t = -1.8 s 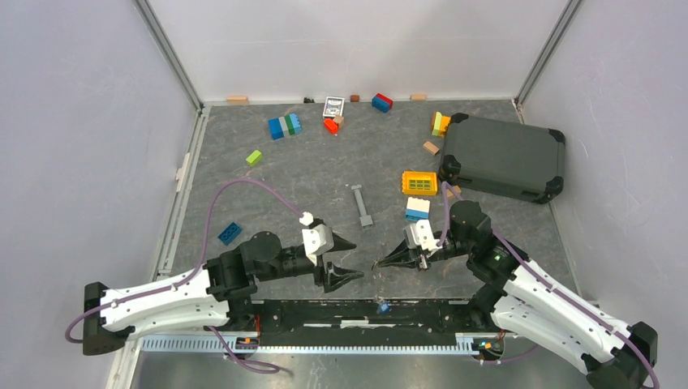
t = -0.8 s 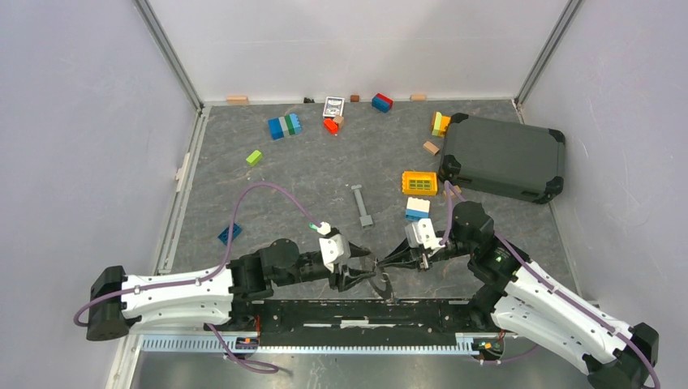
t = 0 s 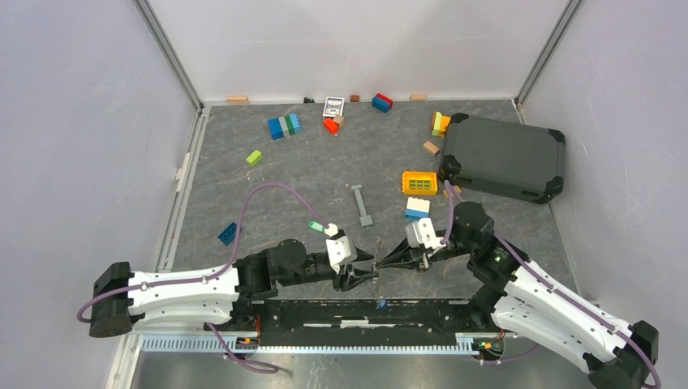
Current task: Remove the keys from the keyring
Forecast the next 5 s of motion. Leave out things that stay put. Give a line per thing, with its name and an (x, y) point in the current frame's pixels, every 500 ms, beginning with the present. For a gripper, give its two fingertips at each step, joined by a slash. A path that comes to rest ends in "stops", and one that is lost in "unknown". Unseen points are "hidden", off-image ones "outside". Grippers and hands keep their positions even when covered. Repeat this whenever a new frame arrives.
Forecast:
metal keyring with keys: (377, 272) (379, 280) (372, 273) (361, 274) (362, 282) (363, 286) hidden hidden hidden hidden (376, 257)
robot's left gripper: (374, 258)/(378, 273) (377, 265)/(378, 268) (371, 262)/(371, 262) (355, 255)/(355, 255) (356, 264)/(356, 264) (342, 262)/(342, 262) (333, 251)/(333, 251) (336, 248)/(336, 248) (348, 249)/(348, 249) (355, 252)/(355, 252) (357, 252)/(357, 252)
robot's right gripper: (376, 265)/(376, 265) (375, 266)/(375, 266) (375, 264)/(375, 264) (378, 266)/(378, 262) (379, 269)/(377, 255) (376, 264)/(376, 250) (378, 264)/(379, 249) (378, 261)/(379, 246) (372, 270)/(372, 256) (361, 267)/(363, 255) (362, 256)/(362, 255)

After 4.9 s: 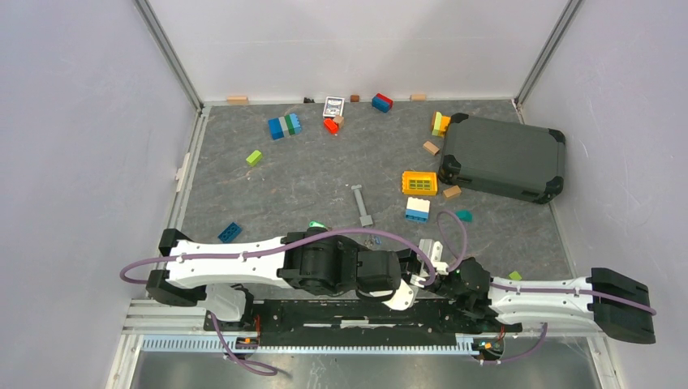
metal keyring with keys: (376, 257) hidden (371, 272) (369, 276) (369, 279) (374, 286) (375, 293) (374, 294) (374, 296) (376, 297) (386, 296)
robot's left gripper: (357, 252)/(357, 252) (357, 252)/(357, 252) (350, 252)/(350, 252) (353, 260)/(353, 260) (358, 265)/(358, 269) (353, 265)/(354, 282) (356, 275)/(355, 299) (370, 280)/(369, 293) (373, 285)/(372, 295) (375, 289)/(375, 289) (386, 287)/(386, 287)
robot's right gripper: (361, 256)/(361, 255) (362, 256)/(362, 256) (367, 255)/(367, 255) (366, 265)/(366, 265) (370, 266)/(370, 266) (376, 279)/(376, 279) (378, 282)/(378, 282) (379, 287)/(379, 287) (375, 288)/(375, 288) (376, 288)/(376, 288) (389, 291)/(389, 276)

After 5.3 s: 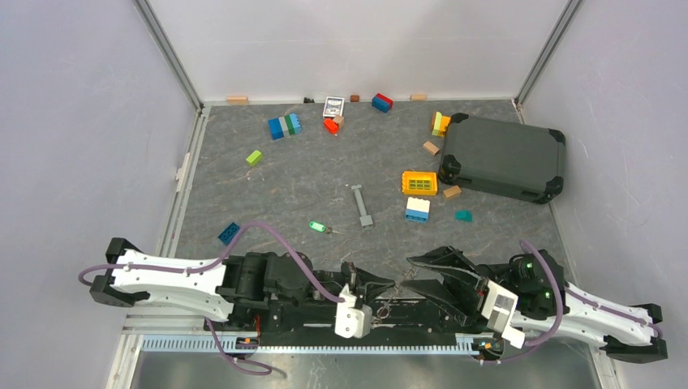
metal keyring with keys: (396, 291) (394, 275) (389, 270) (386, 264) (387, 262) (390, 275) (395, 298) (396, 304) (397, 310) (387, 289) (384, 268)
robot's left gripper: (395, 284)/(395, 284) (390, 265)/(390, 265) (387, 261)/(387, 261) (385, 259)/(385, 259) (383, 257)/(383, 257) (370, 255)/(371, 269) (388, 281)/(387, 296) (400, 290)/(397, 305) (400, 304)/(400, 304) (390, 282)/(390, 282) (384, 245)/(384, 245)
robot's right gripper: (401, 283)/(406, 262) (408, 275)/(414, 255) (387, 276)/(388, 264) (385, 266)/(385, 263) (386, 263)/(386, 263) (392, 279)/(392, 279) (405, 298)/(405, 298) (404, 304)/(404, 304) (402, 304)/(402, 304) (411, 286)/(414, 267) (402, 269)/(406, 250)

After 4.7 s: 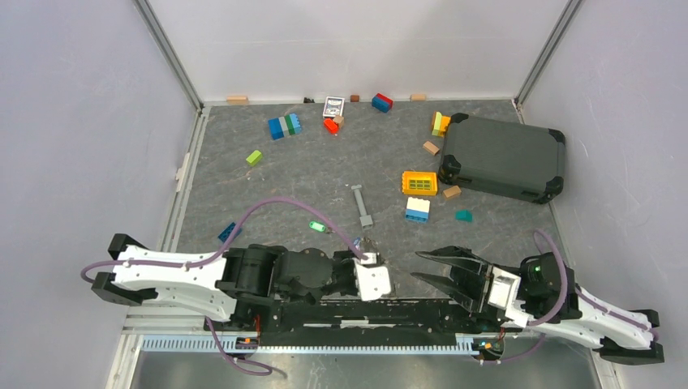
metal keyring with keys: (376, 269) (390, 267) (385, 256) (383, 249) (384, 249) (384, 250) (385, 258) (390, 282) stops
robot's left gripper: (384, 261)/(384, 261) (382, 239)/(382, 239) (380, 231)/(380, 231) (384, 232)/(384, 232) (384, 232)/(384, 232) (385, 233)/(385, 233) (390, 244)/(390, 244) (389, 260)/(389, 260) (391, 267)/(391, 267) (390, 268)/(390, 268) (387, 261)/(390, 271)
robot's right gripper: (411, 272)/(414, 255) (393, 261)/(397, 244) (387, 250)/(395, 229) (381, 246)/(388, 230) (384, 245)/(389, 235) (386, 245)/(393, 232) (394, 256)/(399, 236) (393, 268)/(394, 254) (389, 272)/(389, 265) (389, 267)/(389, 266) (390, 266)/(390, 266)

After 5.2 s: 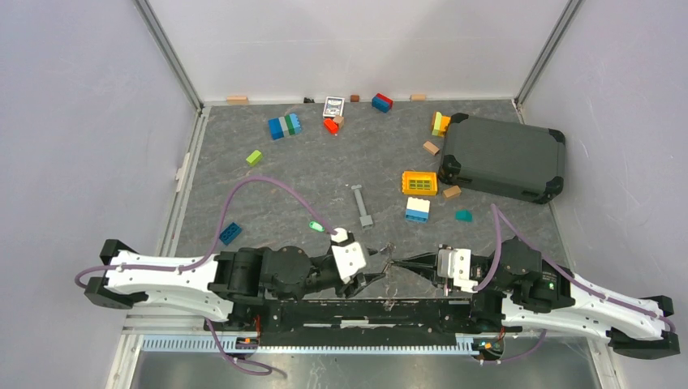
robot's left gripper: (378, 253)/(385, 273) (375, 254)/(385, 277) (383, 251)/(396, 278) (384, 249)/(394, 269) (390, 263)/(390, 263) (381, 259)/(381, 259) (385, 253)/(385, 253) (387, 253)/(387, 253) (383, 245)/(383, 245) (383, 247)/(383, 247) (383, 255)/(383, 255)
robot's right gripper: (390, 262)/(390, 262) (393, 262)/(393, 262) (393, 263)/(393, 263) (392, 266)/(392, 266) (394, 264)/(394, 264) (395, 260)/(395, 260) (394, 259)/(394, 259) (394, 260)/(395, 257) (405, 265)/(409, 244) (396, 261)/(401, 238) (385, 256)/(386, 252)

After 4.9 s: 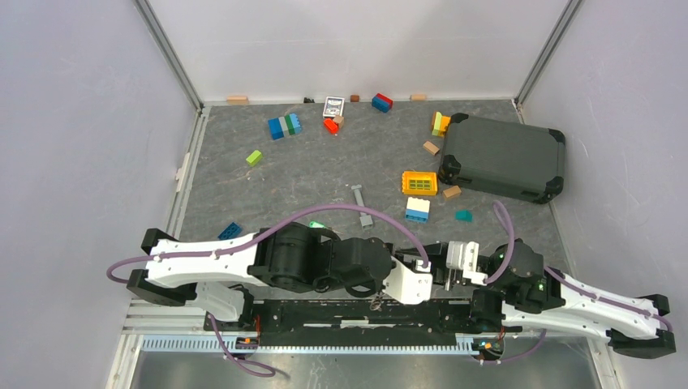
metal keyring with keys: (387, 278) (391, 276) (397, 272) (403, 269) (404, 273) (405, 281) (406, 284) (404, 286) (402, 289) (404, 292) (405, 293)
robot's left gripper: (383, 255)/(383, 255) (385, 255)/(385, 255) (351, 227)/(359, 255) (376, 255)/(380, 268) (395, 258)/(399, 273) (404, 268)/(406, 283) (407, 269)/(410, 287) (408, 276)/(409, 278) (410, 279)/(410, 279) stops
robot's right gripper: (385, 257)/(386, 250) (388, 257)/(388, 257) (394, 254)/(394, 254) (410, 250)/(410, 250) (408, 263)/(408, 263) (407, 269)/(407, 269) (404, 273)/(404, 273) (403, 276)/(403, 276) stops

